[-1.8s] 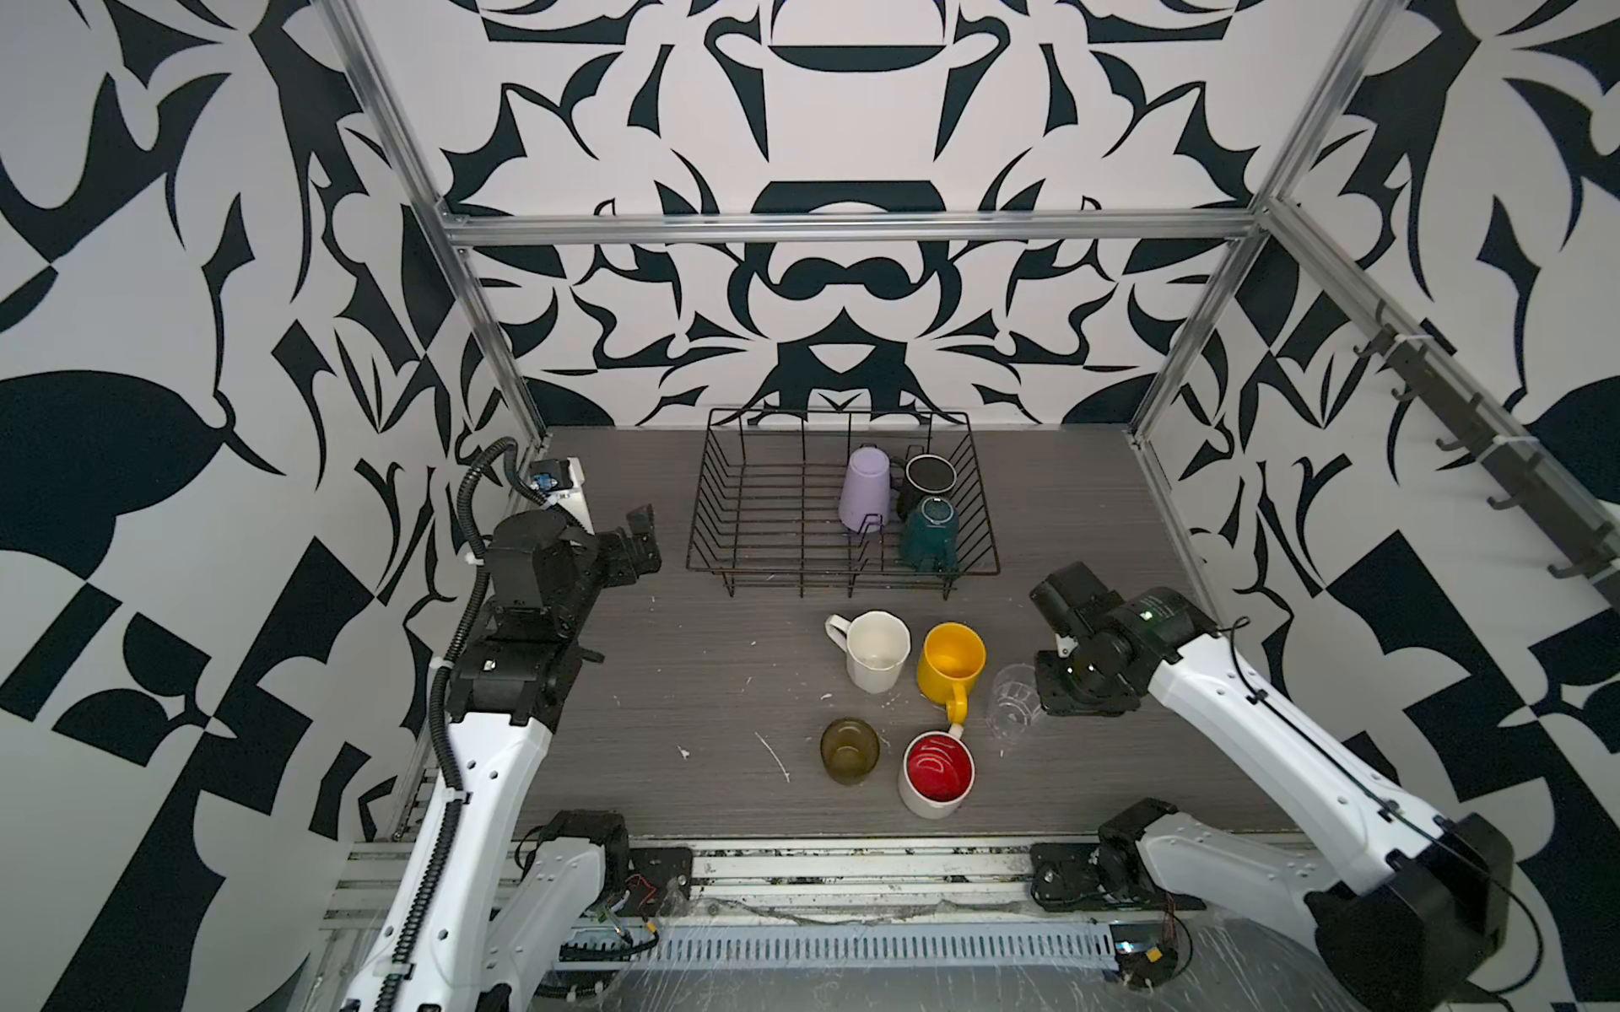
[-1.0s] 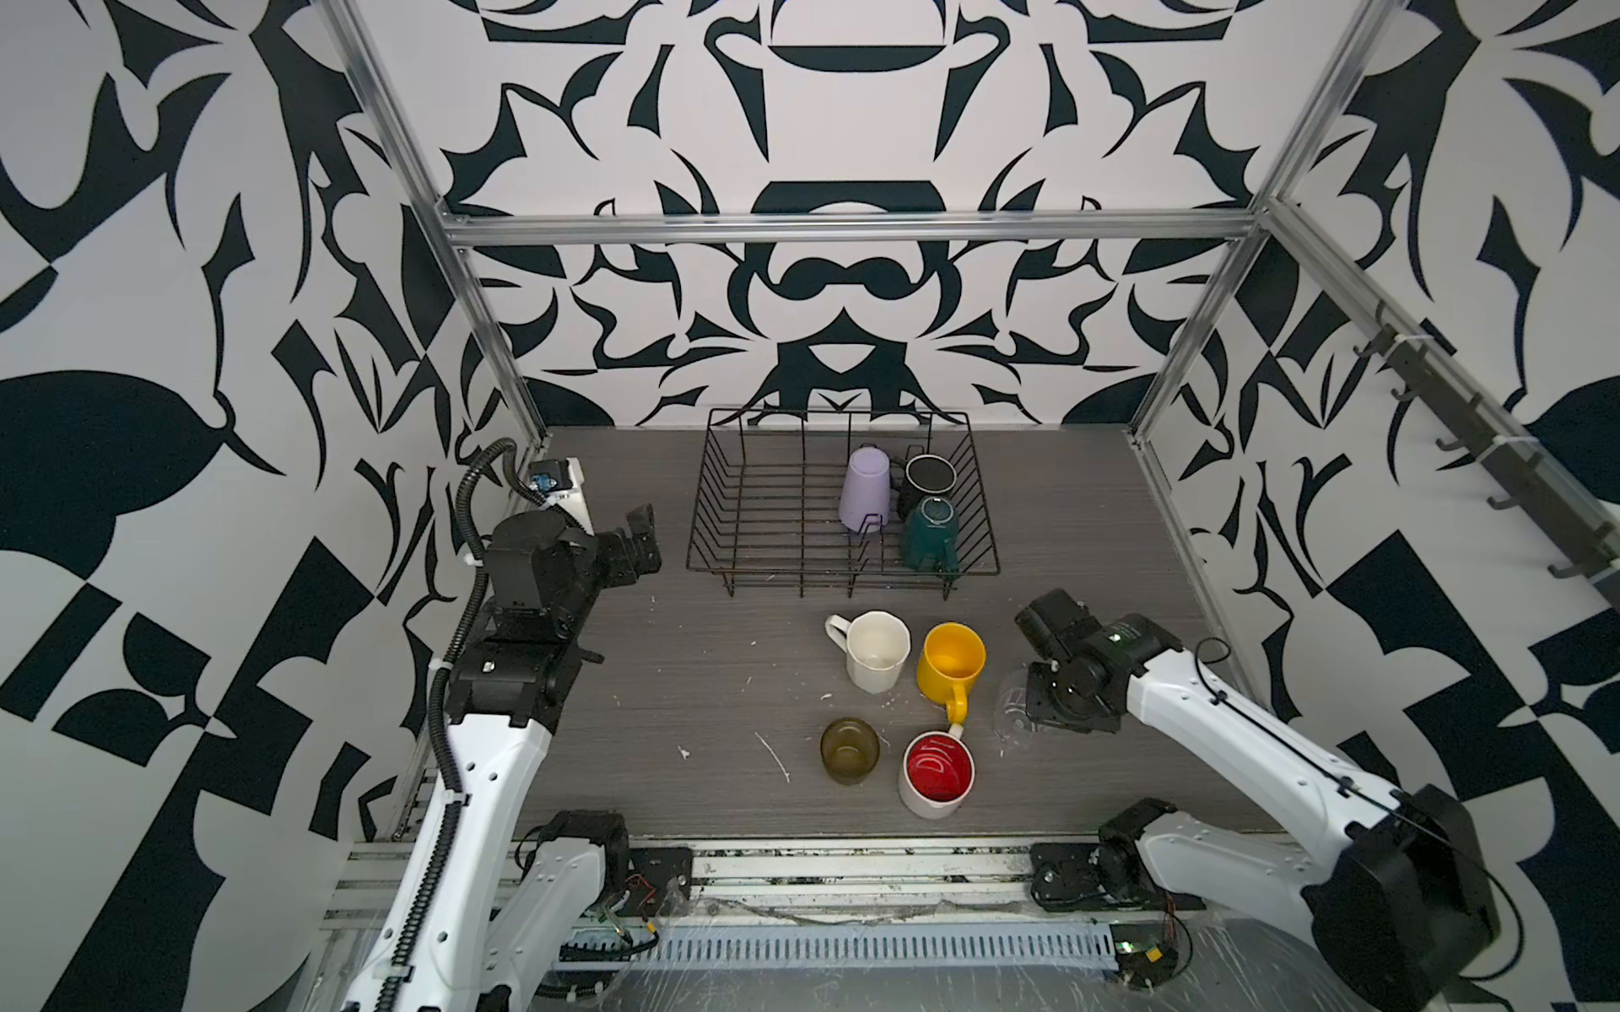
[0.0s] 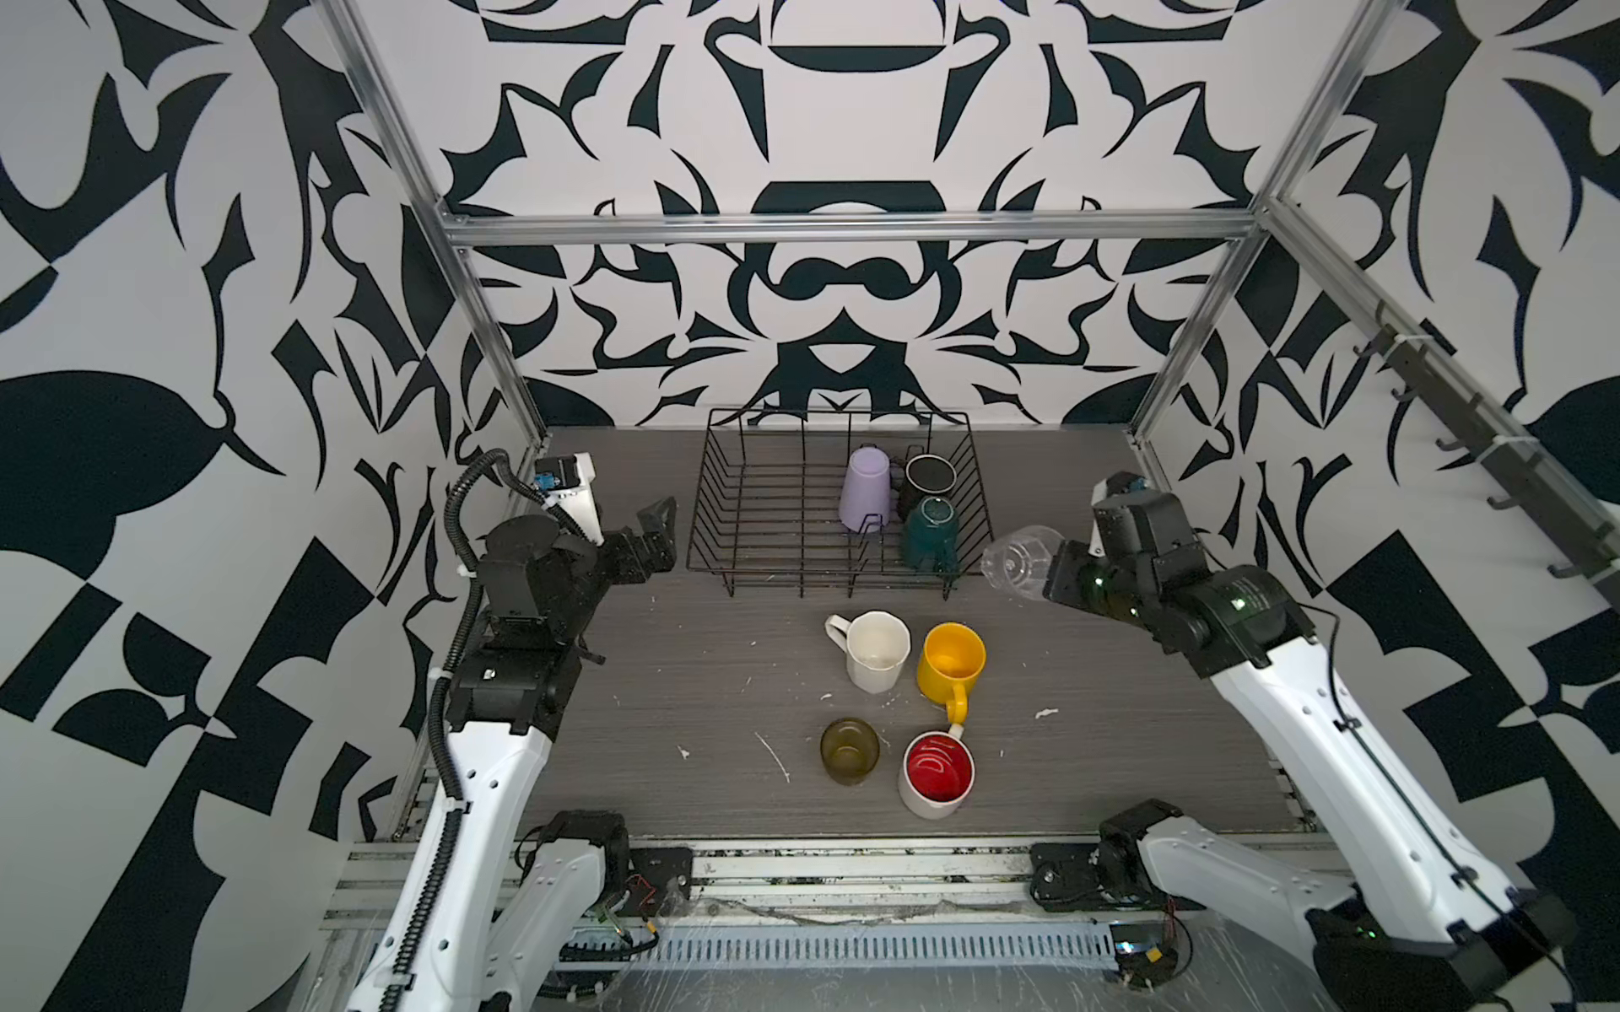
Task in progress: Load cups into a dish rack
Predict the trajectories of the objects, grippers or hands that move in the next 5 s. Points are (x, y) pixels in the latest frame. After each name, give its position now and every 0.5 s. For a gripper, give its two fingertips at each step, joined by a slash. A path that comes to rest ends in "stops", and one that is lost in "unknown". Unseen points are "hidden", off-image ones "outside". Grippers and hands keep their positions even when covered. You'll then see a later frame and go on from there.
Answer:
clear plastic cup: (1025, 564) (918, 508) (856, 508) (814, 527) (796, 540) (781, 546) (770, 549) (769, 548) (769, 545) (767, 529) (744, 440)
robot's left gripper: (603, 507)/(672, 502) (695, 505)/(745, 529) (762, 513)/(801, 568) (773, 513)/(806, 576) (778, 508)/(807, 574) (784, 511)/(809, 577) (787, 509)/(809, 578) (790, 512)/(809, 581) (789, 517)/(806, 571) (779, 507)/(803, 551) (738, 433)/(782, 453)
robot's right gripper: (1052, 567)/(1054, 568) (941, 509)/(943, 510) (880, 510)/(881, 510) (838, 528)/(839, 528) (821, 540)/(821, 540) (807, 547)/(808, 547) (796, 554)/(797, 555) (791, 550)/(791, 551) (790, 551)/(791, 552) (795, 541)/(803, 549) (892, 516)/(919, 525)

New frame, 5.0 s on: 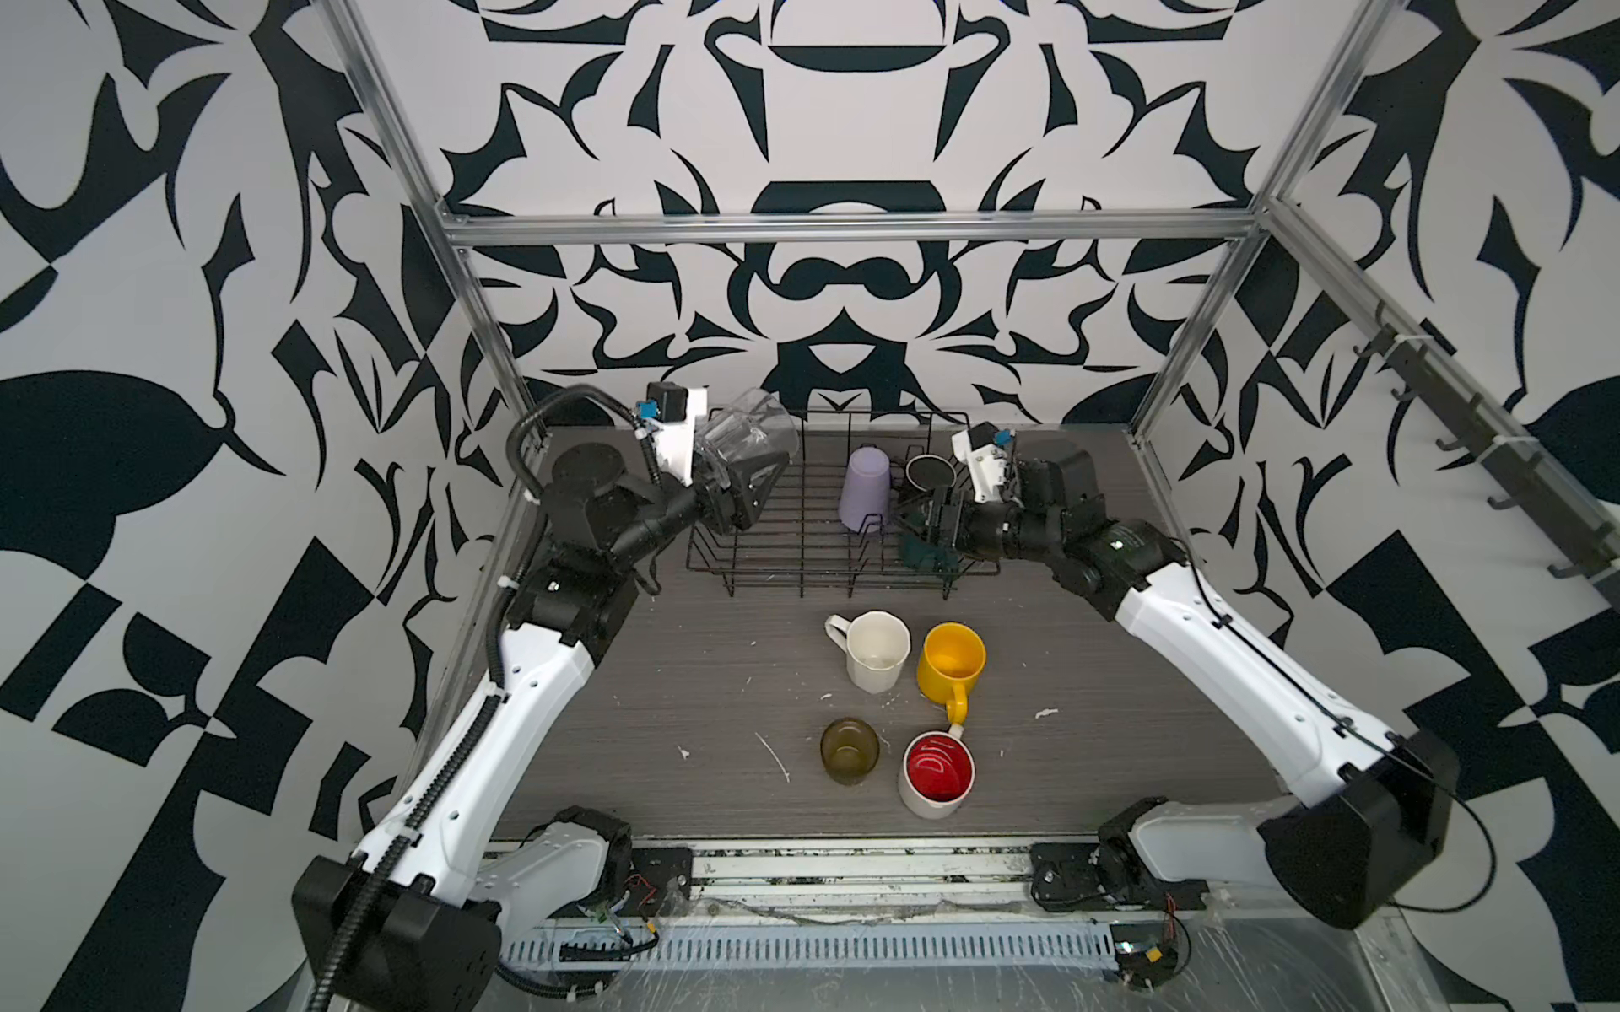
robot's left gripper: (738, 433)/(782, 453) (732, 437)/(780, 437) (716, 426)/(762, 418) (712, 439)/(757, 432) (728, 469)/(772, 466) (732, 483)/(775, 484) (731, 491)/(773, 492) (728, 488)/(781, 490) (722, 467)/(778, 466) (700, 428)/(763, 423) (677, 438)/(744, 435)
robot's right gripper: (892, 516)/(919, 525) (936, 533)/(988, 538) (950, 544)/(1006, 543) (956, 562)/(1013, 560) (956, 575)/(1010, 575) (955, 585)/(1007, 588) (954, 586)/(1006, 590) (952, 585)/(1004, 589) (966, 595)/(1017, 599) (974, 628)/(1013, 630) (962, 647)/(992, 648)

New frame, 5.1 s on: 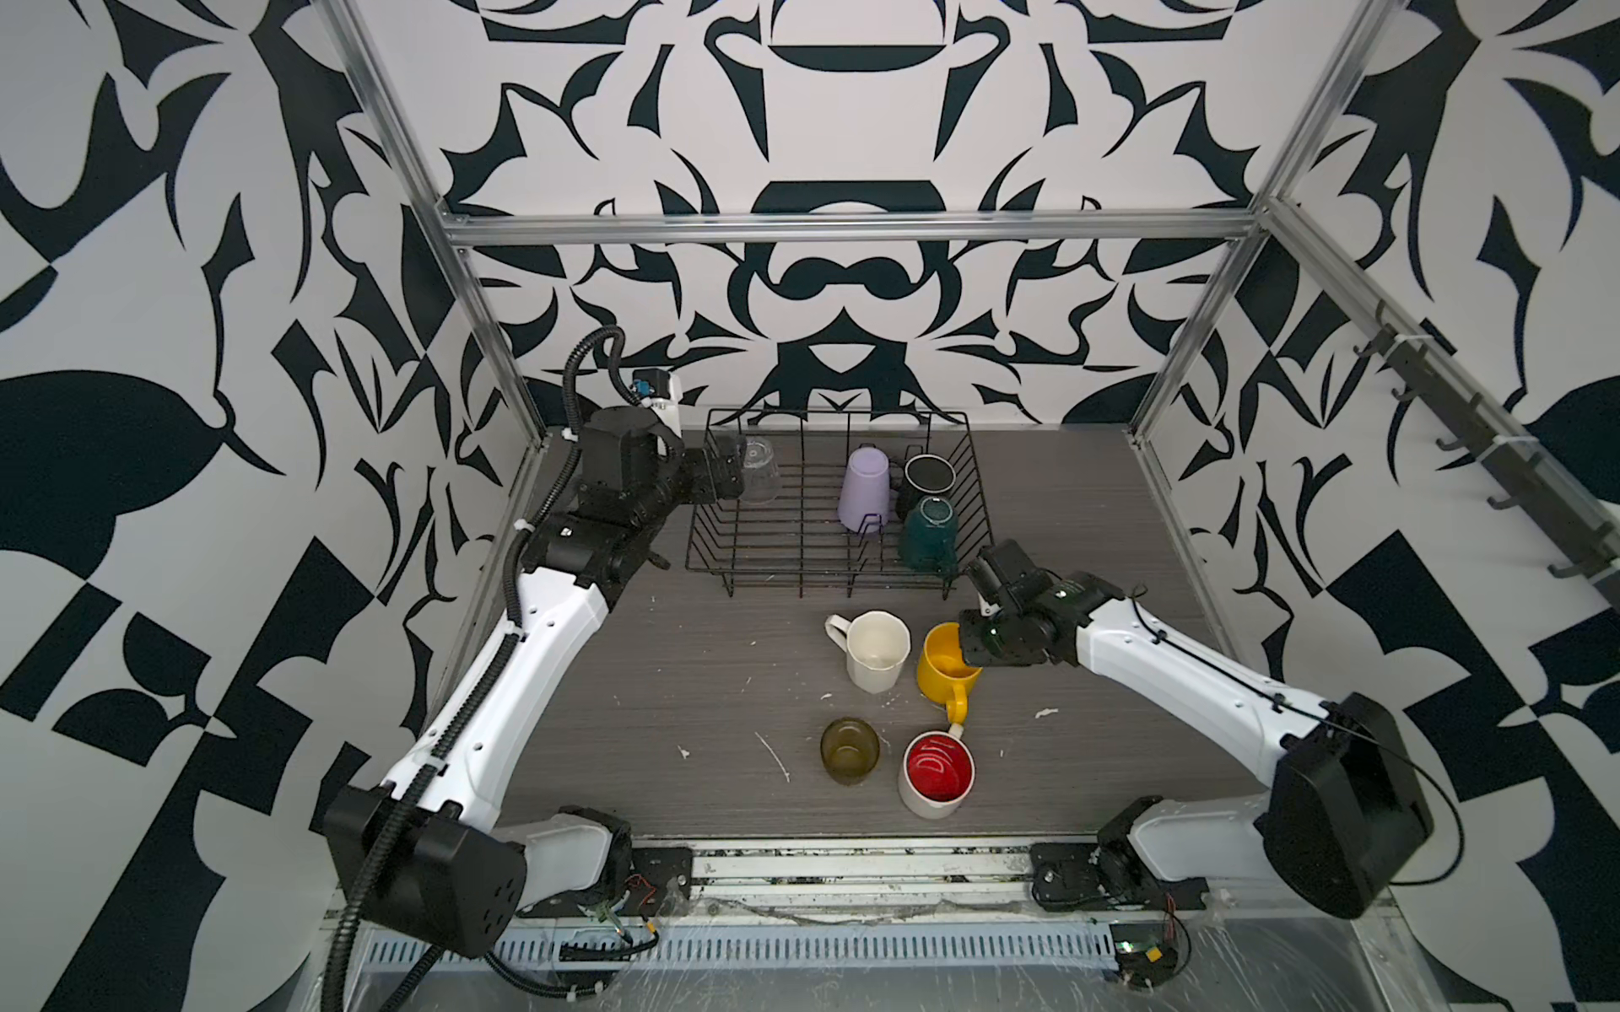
yellow mug: (952, 668) (960, 661) (983, 639) (959, 597) (906, 553) (867, 547) (834, 549) (806, 545) (782, 545) stops
robot's left gripper: (673, 445)/(740, 442) (654, 460)/(723, 457) (658, 460)/(727, 459) (698, 455)/(757, 471) (774, 473)/(802, 515) (793, 489)/(804, 538) (795, 495)/(804, 546) (797, 500)/(803, 556) (799, 505)/(801, 562) (800, 500)/(796, 550) (801, 497)/(795, 546)
robot's right gripper: (964, 647)/(987, 647) (972, 651)/(976, 651) (1004, 648)/(1008, 648) (991, 579)/(995, 580) (930, 538)/(932, 537) (895, 526)/(896, 525) (859, 531)/(860, 529) (830, 524)/(830, 523) (805, 525)/(805, 524) stops

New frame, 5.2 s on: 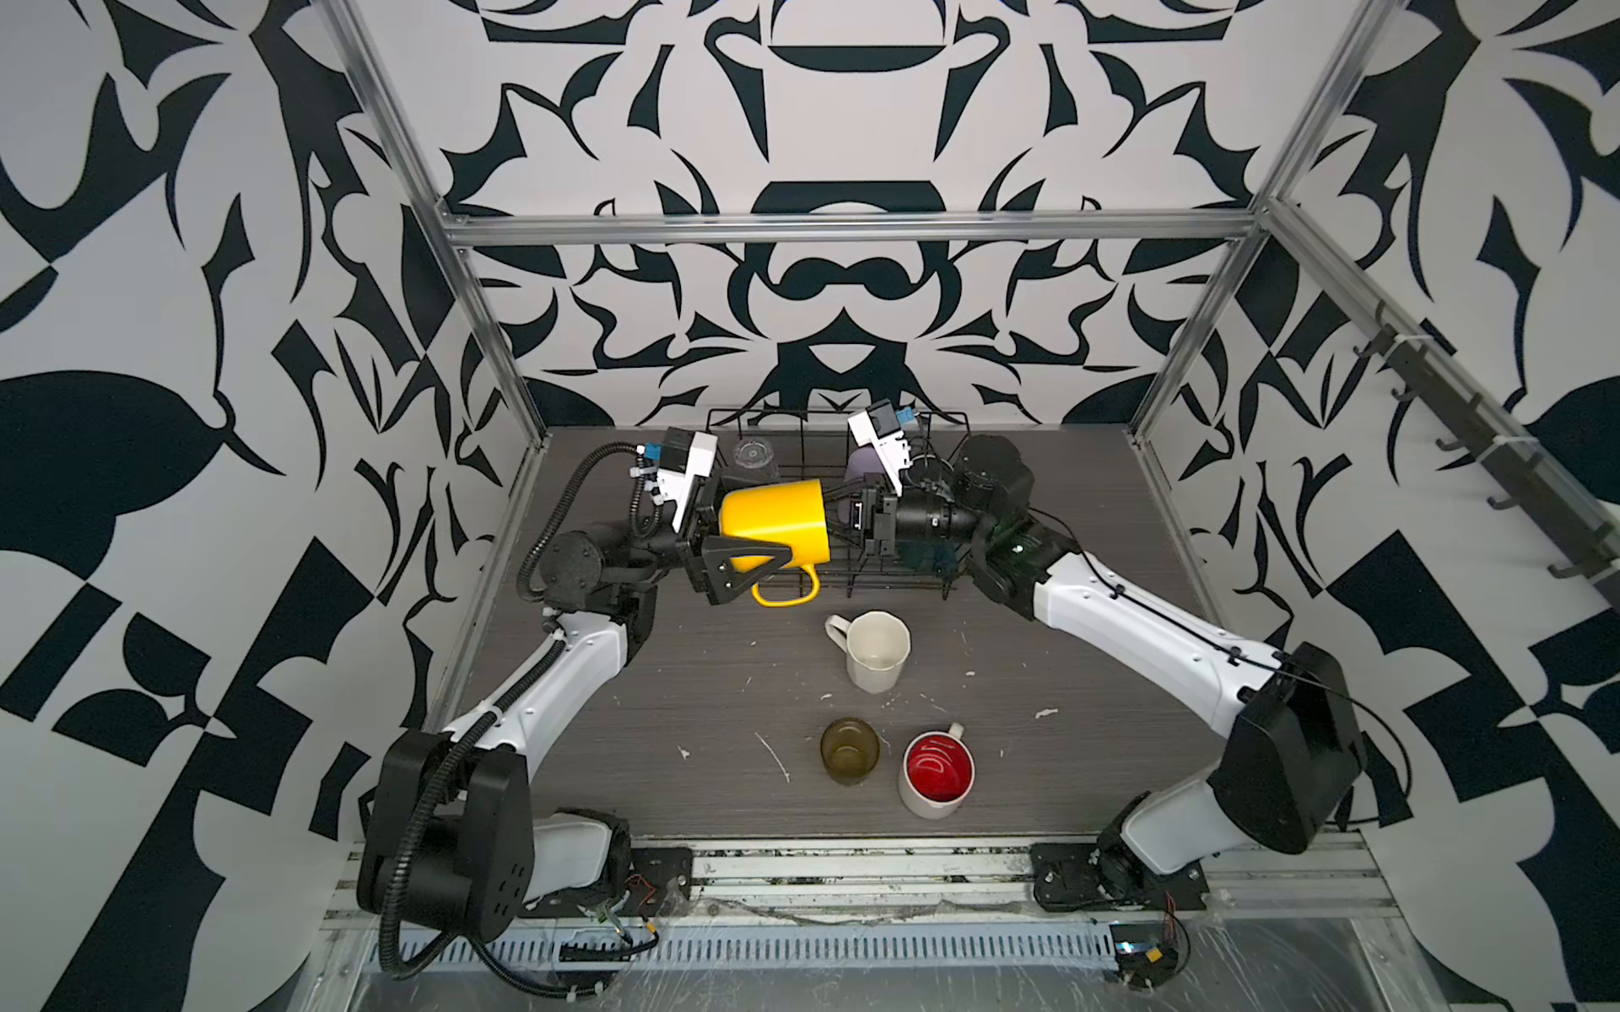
yellow mug: (775, 534) (772, 534) (774, 535) (782, 529) (782, 481) (774, 452) (756, 460) (752, 487) (749, 506) stops
robot's left gripper: (799, 494)/(793, 551) (797, 497)/(793, 547) (799, 496)/(793, 545) (806, 497)/(799, 541) (782, 450)/(806, 477) (755, 452)/(798, 445) (738, 459)/(787, 451) (731, 484)/(780, 478) (728, 507)/(776, 503) stops
robot's right gripper: (795, 516)/(795, 515) (794, 517)/(794, 516) (795, 516)/(796, 513) (820, 495)/(829, 486) (893, 514)/(928, 508) (931, 542)/(986, 538) (944, 564)/(1003, 559) (943, 573)/(1003, 568) (944, 578)/(1004, 573) stops

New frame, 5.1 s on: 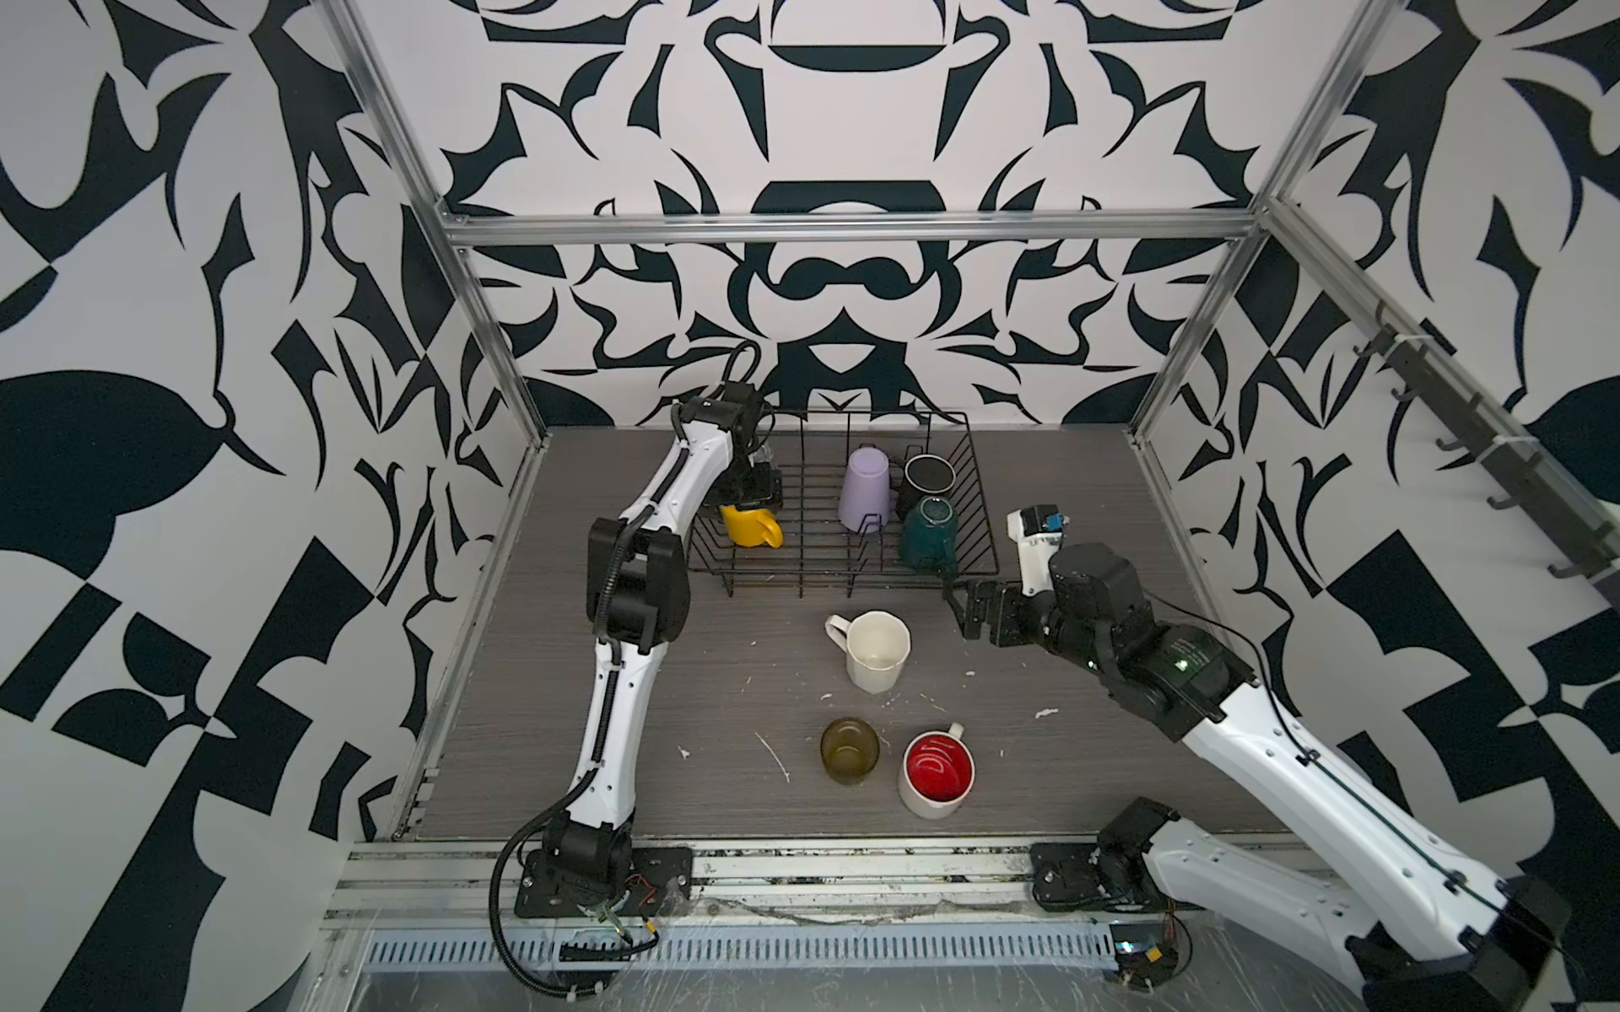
white mug: (873, 650) (873, 650) (873, 650) (873, 650) (873, 650) (872, 653) (876, 652) (900, 616) (912, 550) (878, 509) (820, 517)
robot's left gripper: (725, 516)/(772, 511) (725, 512)/(779, 507) (708, 469)/(767, 463) (662, 447)/(729, 443) (645, 453)/(716, 450) (637, 461)/(710, 460) (638, 466)/(710, 467) (644, 462)/(716, 465) (732, 474)/(784, 508) (779, 493)/(808, 551) (788, 500)/(812, 562)
robot's right gripper: (946, 590)/(1004, 586) (945, 591)/(1003, 587) (933, 602)/(988, 598) (912, 620)/(955, 613) (891, 649)/(928, 640) (893, 646)/(915, 641) (901, 641)/(903, 640) (936, 612)/(938, 612) (949, 552)/(950, 553) (914, 516)/(915, 517) (852, 523)/(852, 523)

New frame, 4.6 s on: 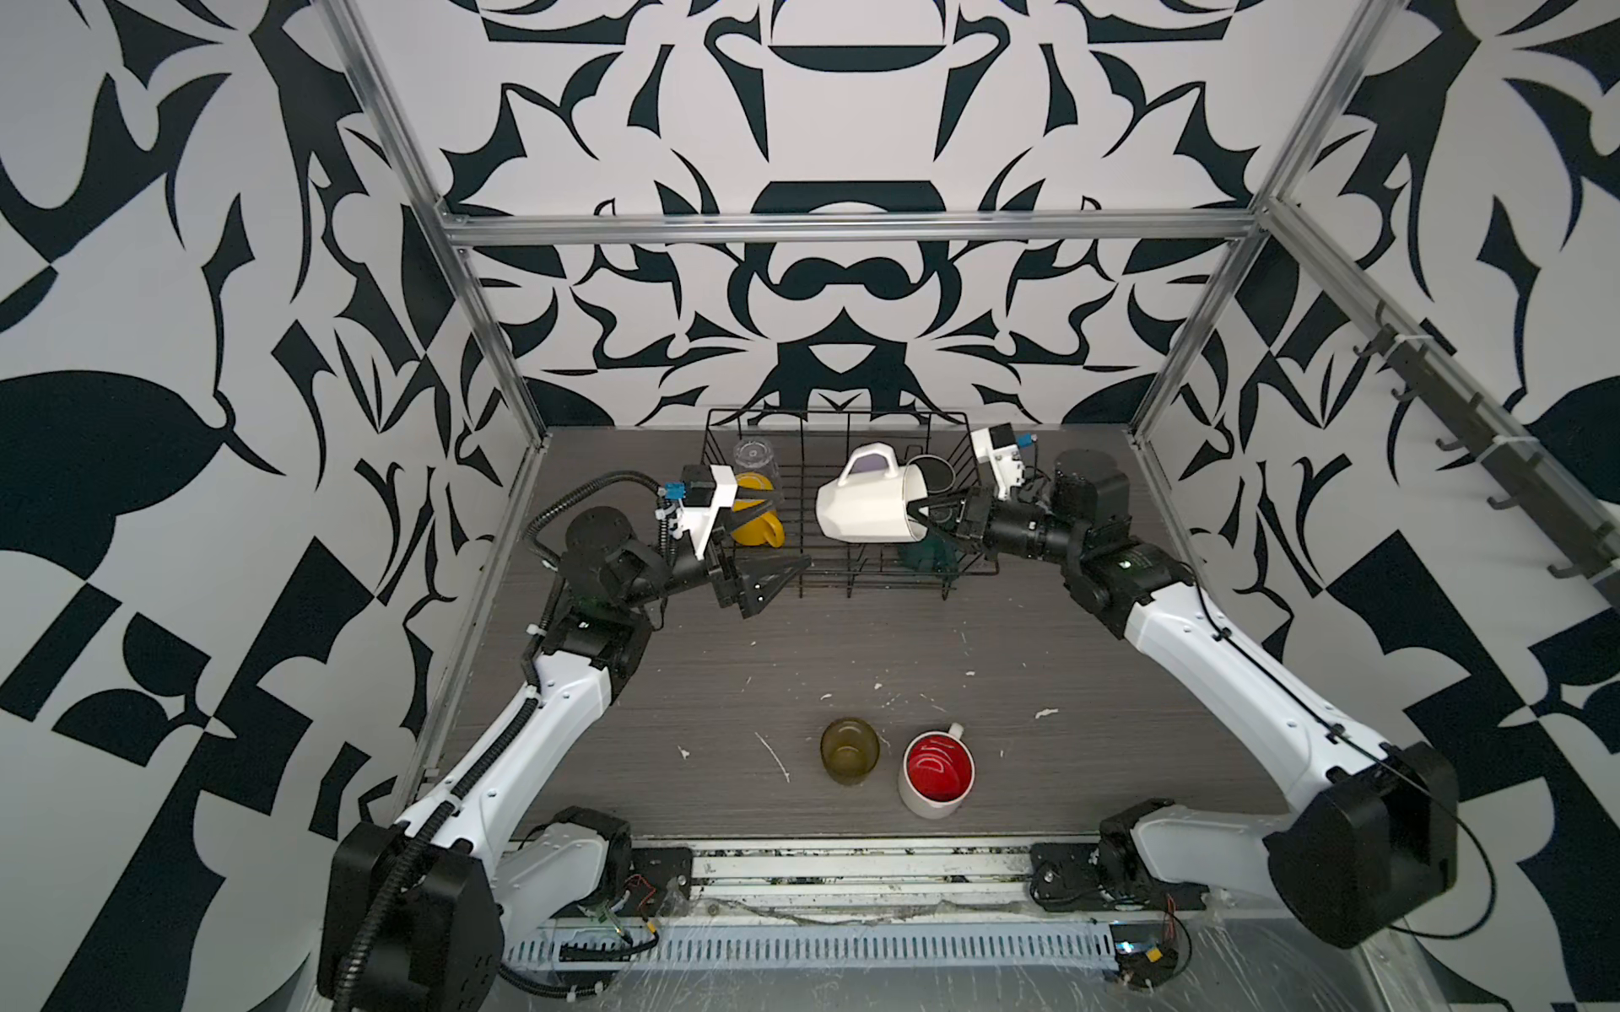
white mug: (871, 501) (807, 521) (791, 519) (785, 512) (787, 511) (791, 495) (786, 430) (779, 437) (779, 436) (795, 458) (804, 469)
robot's left gripper: (782, 495)/(809, 554) (789, 500)/(812, 562) (790, 494)/(812, 558) (795, 495)/(811, 553) (796, 498)/(810, 550) (793, 500)/(812, 543) (770, 437)/(807, 457) (753, 456)/(799, 448) (764, 445)/(811, 438) (774, 461)/(822, 462) (779, 472)/(825, 474)
robot's right gripper: (908, 510)/(909, 511) (848, 525)/(848, 525) (831, 526)/(831, 526) (822, 521)/(822, 522) (822, 522)/(822, 523) (837, 509)/(840, 518) (920, 503)/(943, 516) (965, 523)/(1000, 532) (976, 544)/(1017, 551) (983, 575)/(1025, 582) (987, 589)/(1028, 599)

